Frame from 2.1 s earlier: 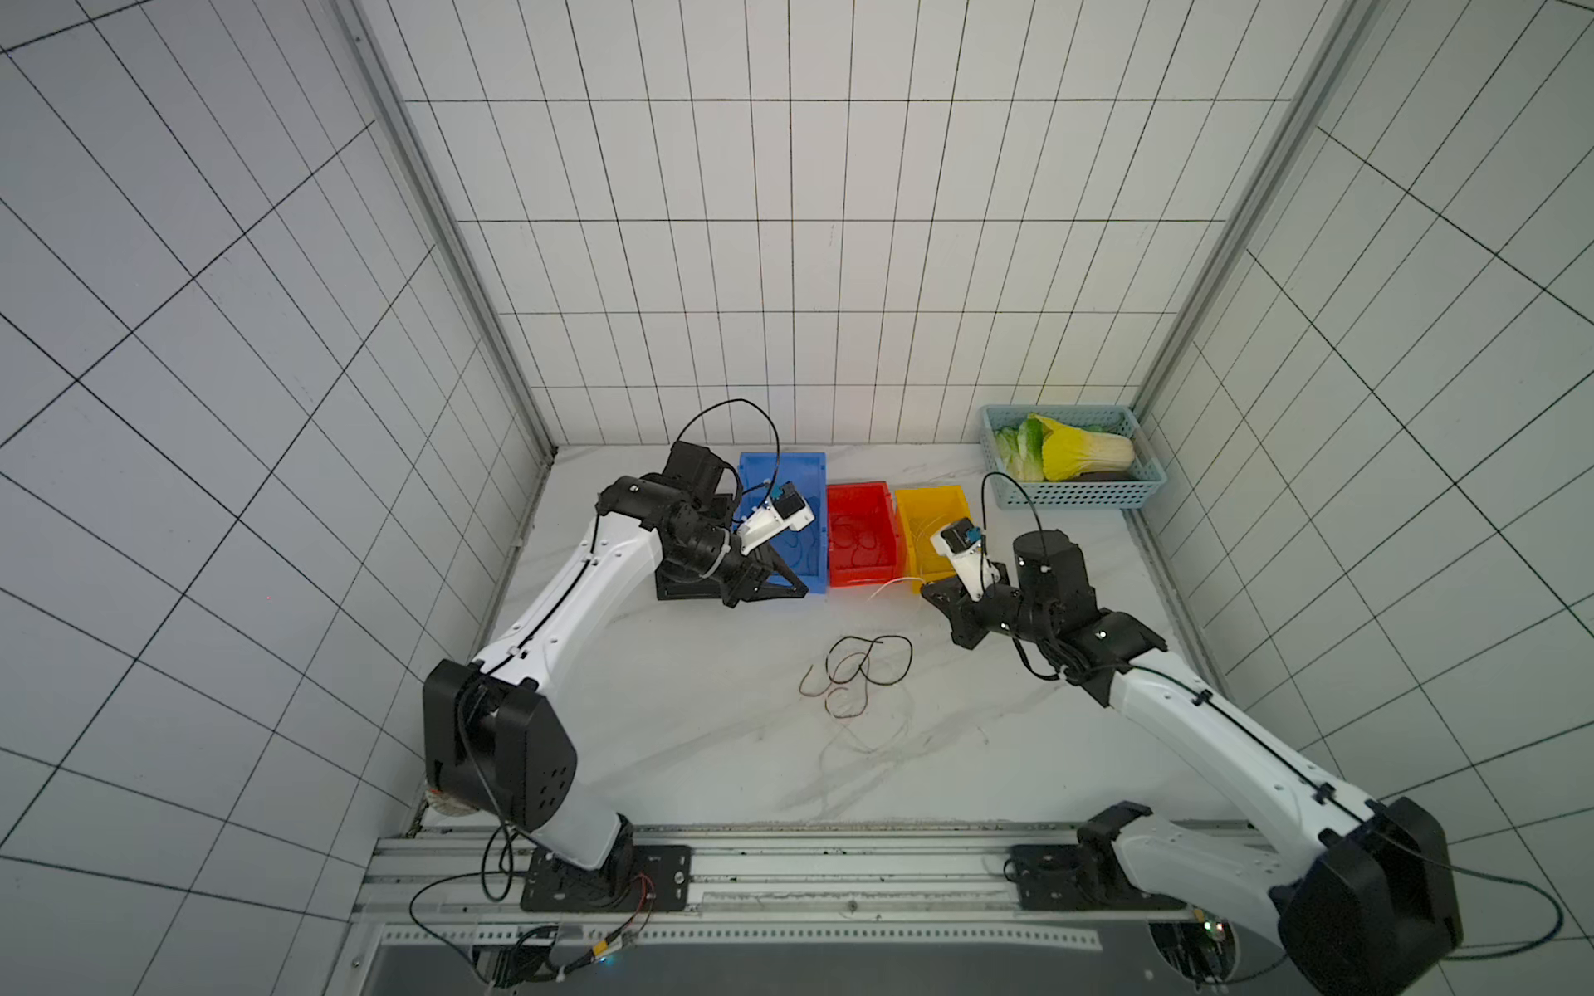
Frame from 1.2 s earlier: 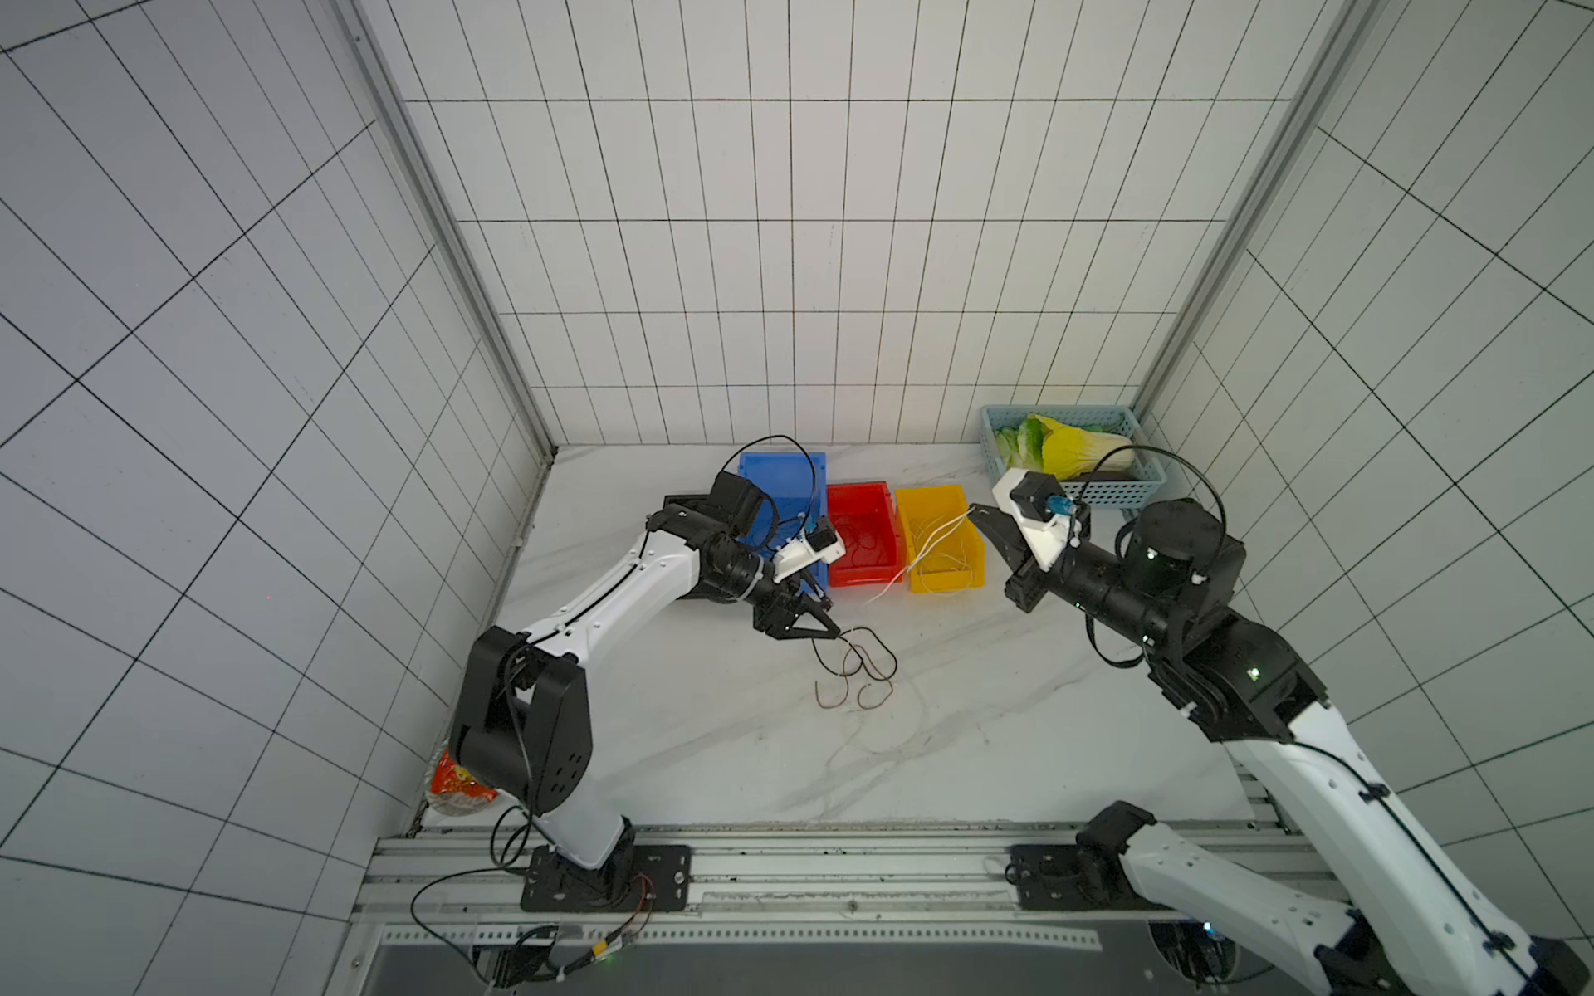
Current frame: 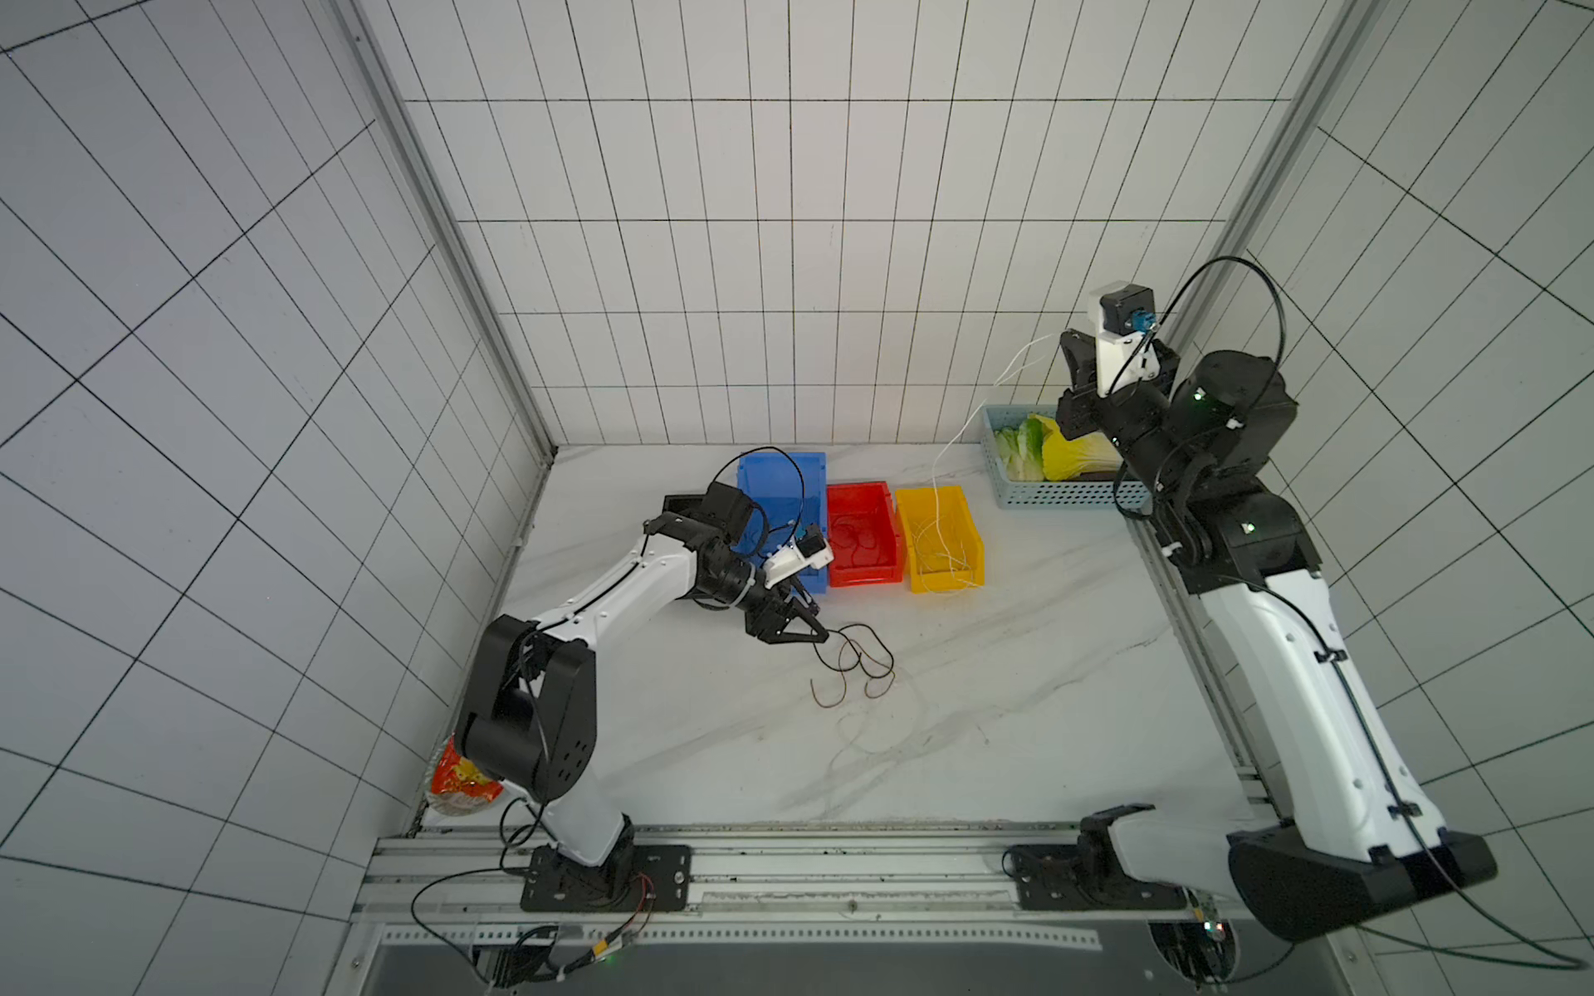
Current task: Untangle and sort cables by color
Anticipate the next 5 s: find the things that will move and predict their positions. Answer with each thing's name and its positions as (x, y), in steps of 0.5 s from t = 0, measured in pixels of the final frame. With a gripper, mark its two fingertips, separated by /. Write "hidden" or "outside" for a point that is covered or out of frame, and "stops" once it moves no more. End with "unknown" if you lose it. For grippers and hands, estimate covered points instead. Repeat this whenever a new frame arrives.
yellow cable: (959, 466) (951, 483) (944, 505) (944, 497) (940, 508) (937, 522) (935, 534) (938, 543) stops
robot's left gripper: (817, 613)/(823, 636) (802, 628)/(809, 650) (801, 630)/(808, 652) (801, 632)/(808, 654) (801, 634)/(807, 655) (800, 636)/(807, 657) (799, 638)/(807, 658) (799, 638)/(806, 659) (799, 639)/(807, 660) (797, 642)/(806, 663) (819, 669)/(830, 693)
robot's right gripper: (1068, 336)/(1070, 335) (1023, 348)/(1025, 347) (1003, 390)/(1005, 389) (1018, 353)/(1020, 353) (1006, 387)/(1007, 387) (998, 460)/(999, 459) (973, 508)/(975, 508) (965, 537)/(968, 537) (964, 511)/(988, 504) (920, 517)/(942, 505) (926, 521)/(927, 520)

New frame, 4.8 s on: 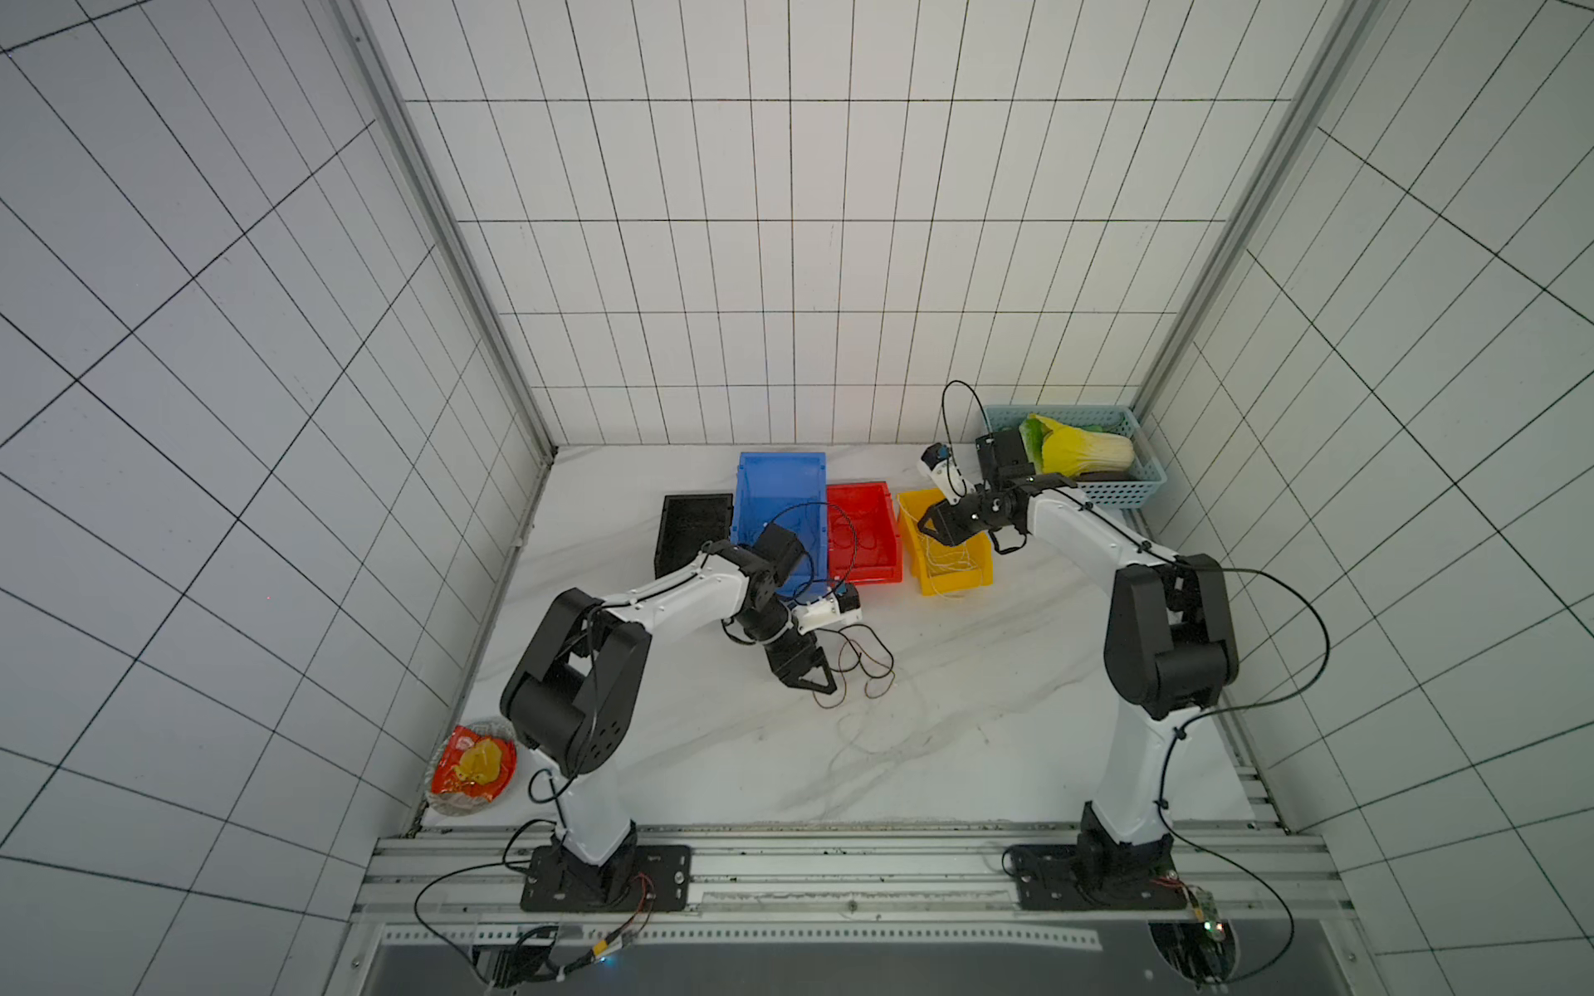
red cable: (852, 672) (852, 672) (852, 672) (852, 672) (851, 673) (846, 675) (840, 677) (863, 623) (861, 557) (853, 516) (853, 524)
robot's left gripper: (819, 664)/(830, 688) (819, 669)/(830, 693) (810, 659)/(822, 682) (813, 644)/(835, 687) (820, 638)/(843, 681) (799, 623)/(825, 654) (794, 618)/(821, 648) (771, 598)/(796, 627) (775, 606)/(796, 638) stops
robot's right gripper: (920, 526)/(934, 518) (940, 522)/(941, 522) (939, 527)/(952, 521) (967, 492)/(993, 484) (921, 639)/(947, 636) (887, 681)/(908, 682) (885, 685)/(887, 685) (905, 610)/(906, 609) (922, 526)/(924, 526) (894, 492)/(896, 492) (870, 519)/(889, 517)

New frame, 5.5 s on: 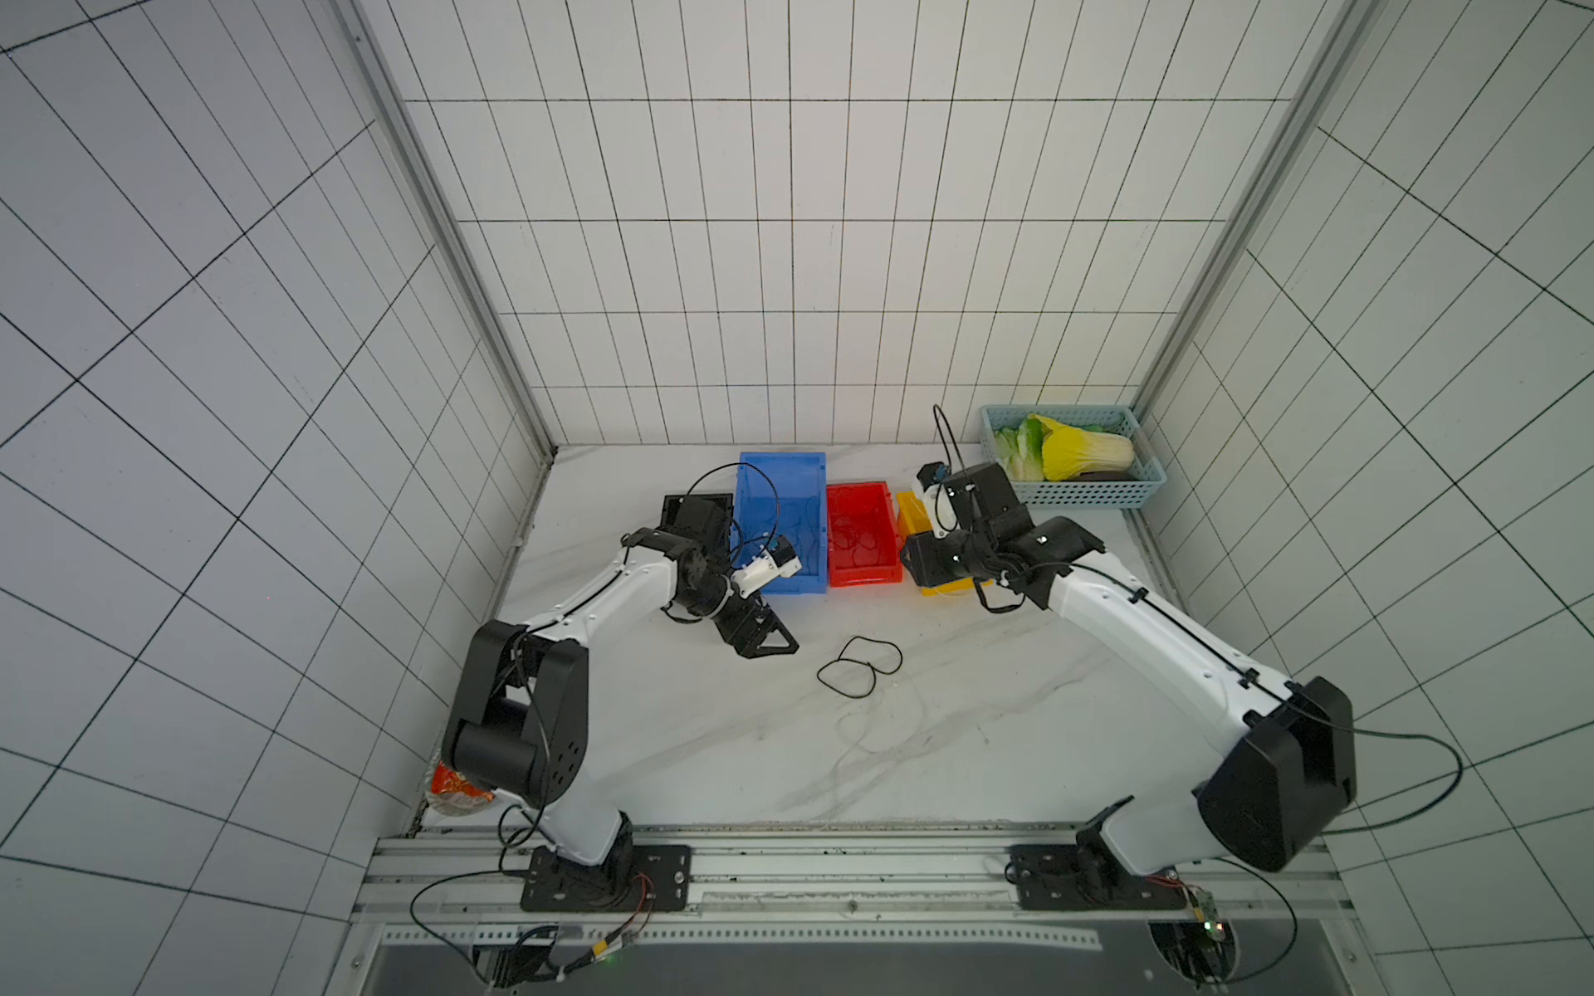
black cable: (859, 665) (859, 665) (853, 653) (831, 635) (800, 626) (776, 568) (705, 526) (694, 537) (694, 536) (697, 542) (696, 549)
yellow cable: (879, 715) (879, 715) (879, 715) (879, 715) (879, 715) (879, 715) (879, 715) (879, 715) (879, 715) (879, 715) (898, 664)
robot's left gripper: (772, 616)/(793, 648) (795, 636)/(809, 674) (773, 619)/(789, 657) (773, 560)/(789, 601) (778, 575)/(790, 602) (759, 566)/(760, 567) (698, 509)/(700, 510) (691, 517)/(693, 518) (674, 517)/(702, 522) (682, 492)/(711, 503) (697, 532)/(722, 544)
robot's right gripper: (900, 560)/(930, 552) (895, 667)/(923, 660) (895, 656)/(896, 655) (863, 596)/(864, 594) (824, 583)/(825, 582) (814, 586)/(850, 554) (876, 633)/(913, 618) (897, 643)/(939, 633) (901, 659)/(943, 647) (908, 697)/(941, 687) (924, 680)/(925, 679)

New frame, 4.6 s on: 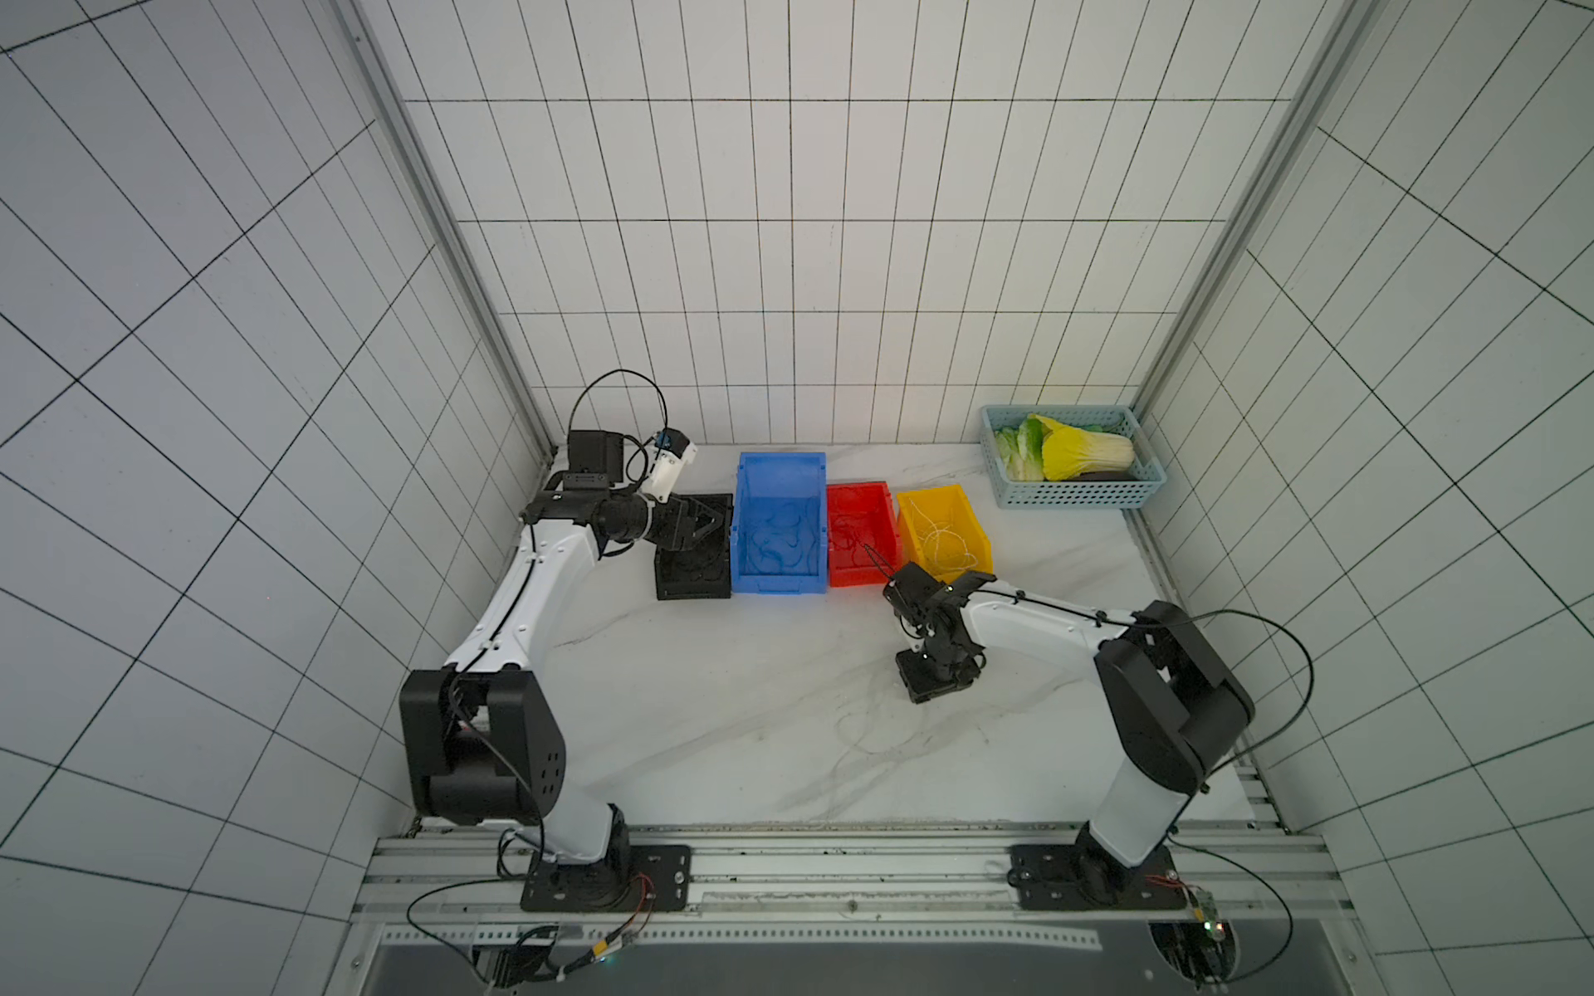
yellow cable: (879, 715) (903, 652) (935, 578) (956, 508) (947, 503) (949, 497) (941, 514) (940, 530) stops
robot's left gripper: (688, 510)/(716, 521) (698, 537)/(723, 549) (708, 555)/(731, 568) (710, 558)/(732, 570) (710, 560)/(732, 573) (711, 563)/(731, 576) (711, 565)/(731, 578) (711, 566)/(731, 579) (711, 568)/(730, 581) (711, 569)/(730, 582) (645, 570)/(689, 582)
robot's right gripper: (913, 700)/(938, 692) (926, 648)/(928, 648) (990, 548)/(991, 547) (1036, 441)/(1038, 441) (1018, 430)/(1020, 430) (1026, 414)/(1028, 414) (991, 462)/(993, 462) (963, 500)/(965, 500) (954, 526)/(955, 526) (954, 521)/(974, 519) (986, 487)/(1056, 486)

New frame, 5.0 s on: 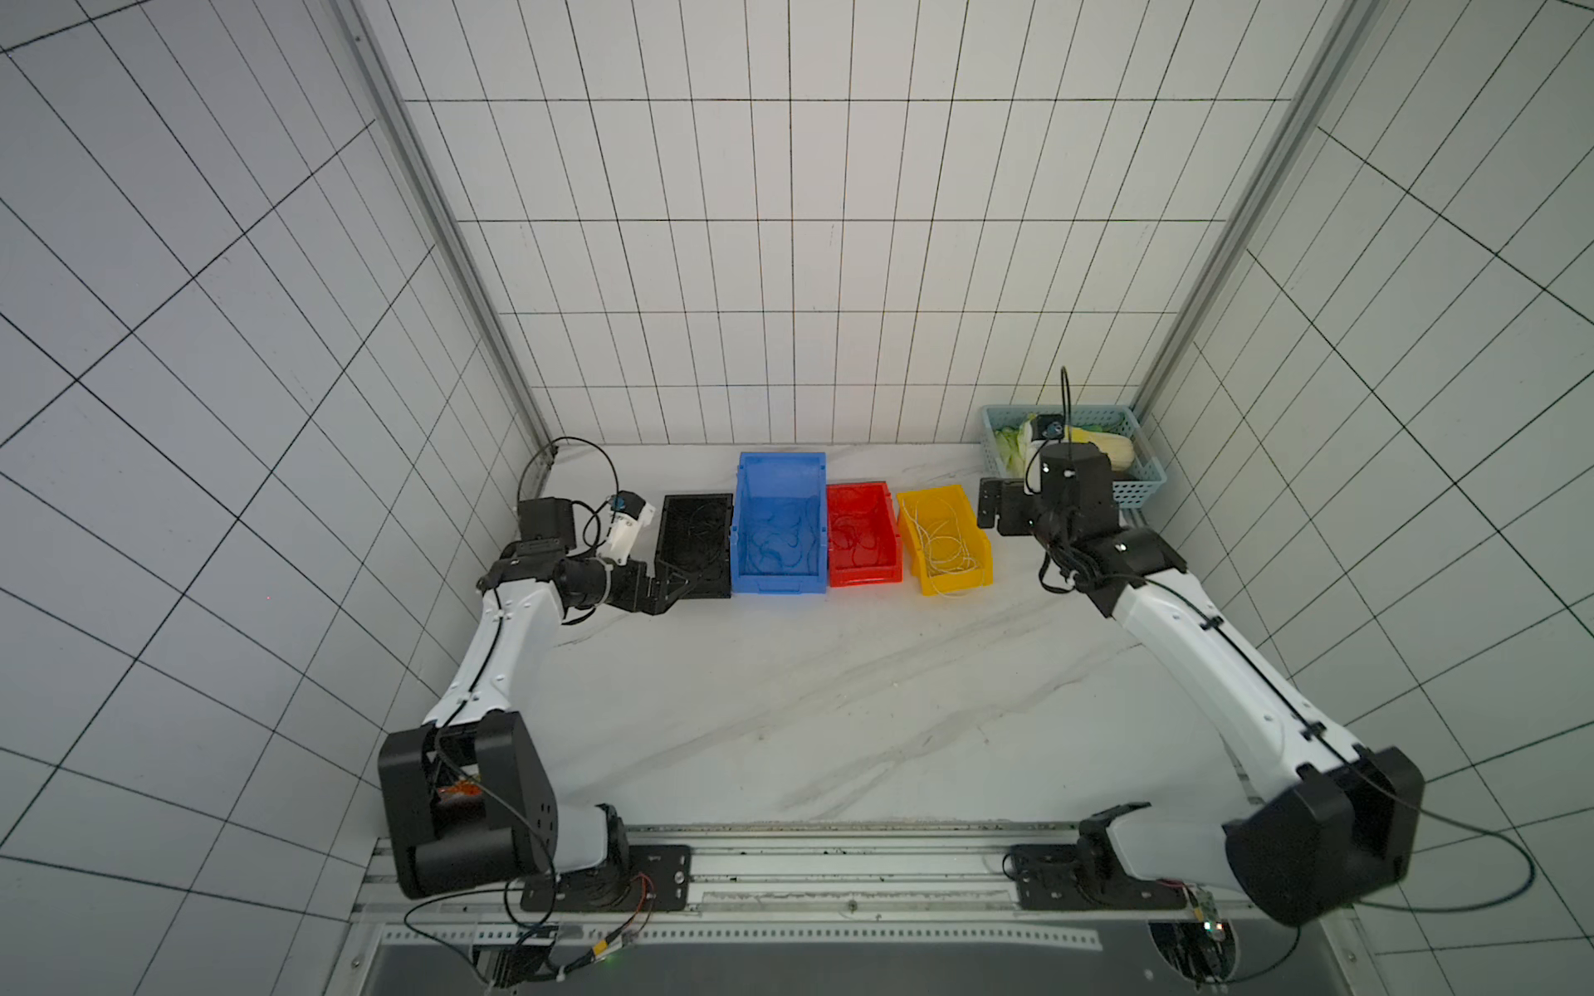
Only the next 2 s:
robot's left gripper: (645, 570)/(690, 582) (624, 591)/(676, 591) (622, 570)/(679, 568) (609, 562)/(667, 556) (611, 564)/(669, 558)
robot's right gripper: (986, 486)/(1056, 485) (1049, 605)/(1117, 618) (1036, 589)/(1098, 597) (1038, 573)/(1099, 581) (1038, 576)/(1099, 584)

